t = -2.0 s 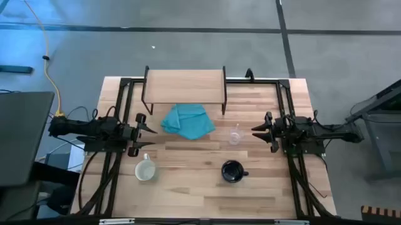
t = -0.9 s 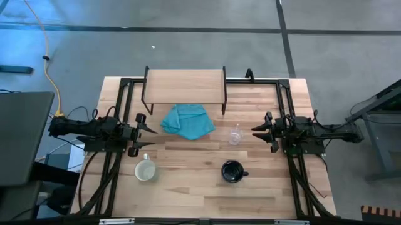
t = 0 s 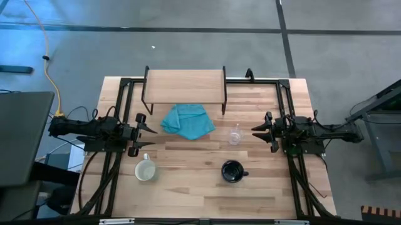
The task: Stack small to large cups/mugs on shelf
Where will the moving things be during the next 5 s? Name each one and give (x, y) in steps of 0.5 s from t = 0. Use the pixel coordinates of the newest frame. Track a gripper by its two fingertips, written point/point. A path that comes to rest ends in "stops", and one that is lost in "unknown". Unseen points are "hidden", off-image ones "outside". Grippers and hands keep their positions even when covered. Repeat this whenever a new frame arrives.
robot's left gripper: (157, 134)/(155, 143) (157, 134)/(155, 143) (157, 134)/(155, 143) (157, 134)/(155, 143) (157, 134)/(155, 143) (157, 132)/(155, 141) (156, 125)/(155, 134) (152, 122)/(147, 128) (152, 121)/(147, 125) (154, 135)/(149, 137) (157, 138)/(153, 141)

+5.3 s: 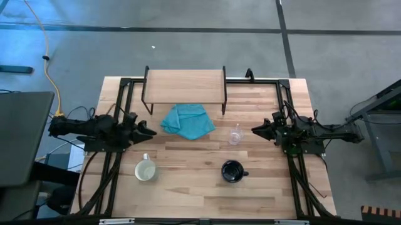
teal mug with white interior: (146, 169) (146, 169) (146, 169) (146, 169) (146, 169) (146, 169) (146, 169) (148, 171) (149, 172) (151, 172) (157, 168)
robot's left gripper: (156, 134)/(152, 137) (141, 134)/(133, 136) (149, 138)/(145, 144) (136, 155)/(134, 162) (143, 164)/(139, 173) (140, 161)/(135, 169) (143, 153)/(136, 159) (148, 156)/(141, 161) (152, 158)/(145, 163) (151, 158)/(148, 162) (150, 159)/(149, 162)

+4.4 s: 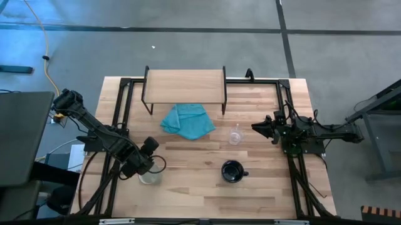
teal mug with white interior: (150, 173) (156, 169) (162, 166) (167, 163) (167, 163) (169, 164) (170, 165) (168, 164) (164, 148) (164, 142) (164, 138)
robot's left gripper: (151, 158)/(147, 162) (150, 159)/(149, 161) (151, 159)/(151, 160) (153, 158)/(153, 159) (154, 157)/(154, 159) (156, 158)/(156, 160) (157, 155)/(157, 157) (157, 154)/(157, 154) (150, 138)/(151, 138) (149, 134)/(149, 134) (148, 133)/(148, 133)

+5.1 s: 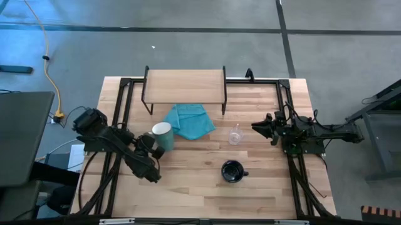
teal mug with white interior: (164, 137) (164, 139) (166, 141) (166, 144) (167, 147) (167, 148) (167, 149) (168, 149) (170, 149) (172, 148) (174, 148)
robot's left gripper: (147, 134)/(148, 134) (148, 137)/(148, 137) (149, 138)/(151, 139) (150, 142)/(151, 143) (151, 145)/(153, 146) (151, 144)/(152, 145) (150, 144)/(153, 147) (149, 143)/(154, 148) (157, 151)/(162, 156) (155, 146)/(159, 151) (154, 137)/(157, 143)

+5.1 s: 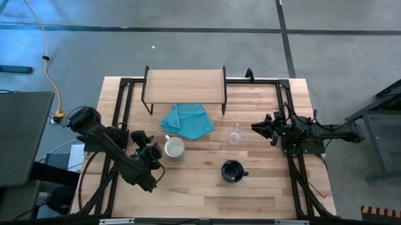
robot's left gripper: (154, 136)/(157, 142) (159, 138)/(160, 146) (173, 136)/(175, 144) (176, 134)/(175, 142) (173, 133)/(169, 140) (170, 134)/(165, 139) (170, 135)/(166, 140) (171, 136)/(167, 142) (171, 137)/(168, 142) (171, 136)/(167, 142) (173, 138)/(171, 144)

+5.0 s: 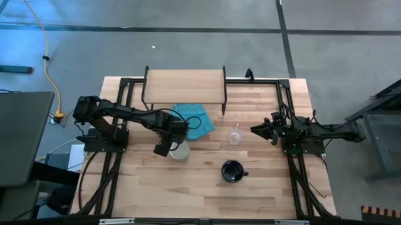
teal mug with white interior: (179, 150) (181, 154) (184, 159) stops
robot's left gripper: (173, 138)/(171, 144) (169, 144)/(168, 151) (168, 159)/(167, 163) (173, 171)/(173, 175) (160, 157)/(159, 160) (174, 144)/(173, 148) (186, 146)/(184, 149) (193, 149)/(190, 153) (193, 151)/(190, 154) stops

